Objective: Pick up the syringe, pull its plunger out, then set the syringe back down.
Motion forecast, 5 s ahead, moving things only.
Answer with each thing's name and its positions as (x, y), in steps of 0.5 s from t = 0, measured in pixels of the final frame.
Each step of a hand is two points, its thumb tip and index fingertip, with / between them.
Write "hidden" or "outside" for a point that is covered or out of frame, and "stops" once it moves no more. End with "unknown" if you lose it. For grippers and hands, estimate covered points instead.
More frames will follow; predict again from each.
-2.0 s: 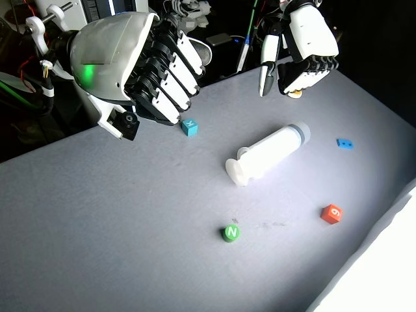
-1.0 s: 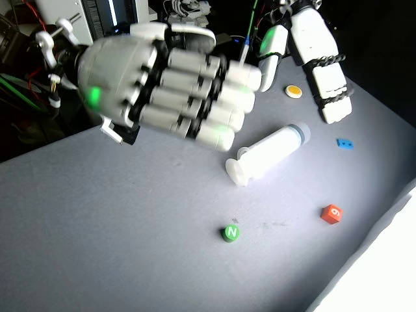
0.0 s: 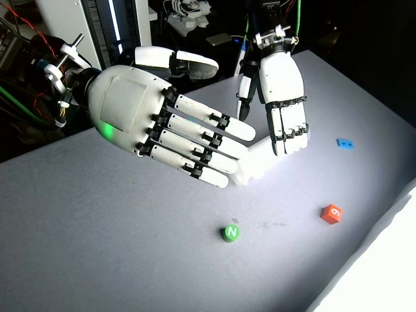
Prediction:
large white plastic syringe: (268, 153) (268, 153) (268, 153) (268, 152) (266, 151) (263, 148) (257, 144) (256, 135) (256, 127) (258, 120) (262, 117)
left robot hand: (217, 69)/(255, 135) (216, 78)/(252, 141) (217, 77)/(252, 140) (217, 76)/(253, 139) (217, 76)/(253, 139) (218, 72)/(257, 131) (218, 59)/(257, 125) (212, 57)/(256, 127) (209, 63)/(254, 141) (206, 82)/(249, 159) (201, 94)/(248, 163)
right robot hand: (240, 121)/(280, 157) (240, 129)/(277, 164) (242, 137)/(277, 171) (246, 140)/(279, 175) (252, 140)/(276, 177) (254, 135)/(266, 165) (248, 131)/(256, 163) (243, 122)/(257, 159) (241, 116)/(259, 154) (241, 109)/(260, 148) (245, 104)/(265, 146)

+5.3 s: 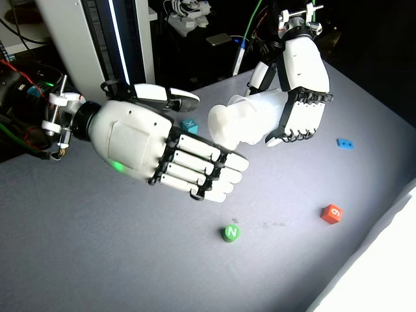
large white plastic syringe: (264, 115) (265, 115) (266, 115) (268, 114) (268, 114) (269, 112) (268, 112) (268, 112) (267, 109) (264, 107) (261, 107)
left robot hand: (199, 101)/(248, 166) (203, 95)/(253, 161) (207, 91)/(257, 157) (210, 92)/(260, 156) (216, 96)/(265, 159) (224, 97)/(274, 159) (223, 98)/(271, 147) (222, 97)/(263, 135) (220, 93)/(250, 123) (214, 92)/(246, 122) (208, 92)/(239, 121)

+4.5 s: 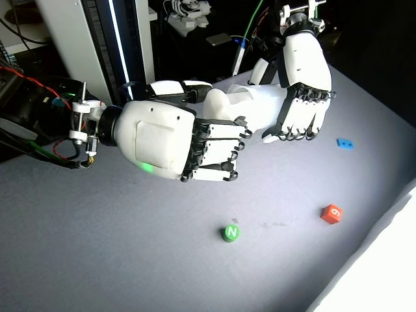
large white plastic syringe: (263, 107) (260, 107) (258, 106) (255, 106) (250, 106) (245, 106) (240, 105) (239, 104) (241, 105) (241, 106) (241, 121)
left robot hand: (214, 92)/(245, 122) (207, 91)/(239, 121) (202, 89)/(232, 118) (193, 88)/(224, 115) (182, 86)/(213, 113) (170, 85)/(200, 112) (158, 82)/(189, 110) (153, 79)/(182, 109) (154, 81)/(182, 110) (155, 83)/(183, 111) (161, 111)/(204, 188)
right robot hand: (249, 95)/(263, 140) (249, 95)/(263, 140) (250, 94)/(264, 139) (251, 93)/(265, 139) (253, 93)/(267, 139) (254, 93)/(270, 138) (256, 92)/(274, 139) (259, 92)/(278, 141) (261, 93)/(281, 142) (261, 94)/(281, 142) (258, 93)/(278, 139)

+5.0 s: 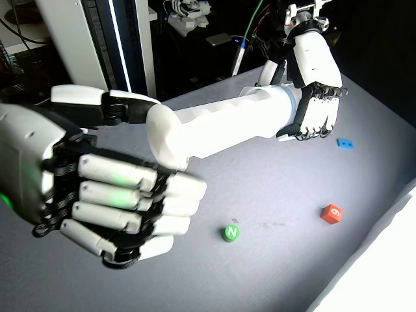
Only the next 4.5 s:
large white plastic syringe: (240, 120) (242, 123) (244, 127) (249, 134) (247, 141) (241, 147) (238, 151) (235, 168) (237, 171) (235, 168)
left robot hand: (161, 111)/(205, 187) (158, 111)/(194, 195) (153, 94)/(185, 192) (161, 108)/(191, 209) (169, 117)/(197, 219) (171, 120)/(199, 219) (172, 122)/(200, 219) stops
right robot hand: (258, 93)/(278, 138) (258, 95)/(275, 142) (259, 101)/(272, 142) (262, 110)/(274, 150) (259, 119)/(268, 155) (251, 128)/(260, 160) (247, 132)/(257, 162) (239, 147)/(269, 180) (243, 146)/(278, 180) (251, 136)/(296, 172)

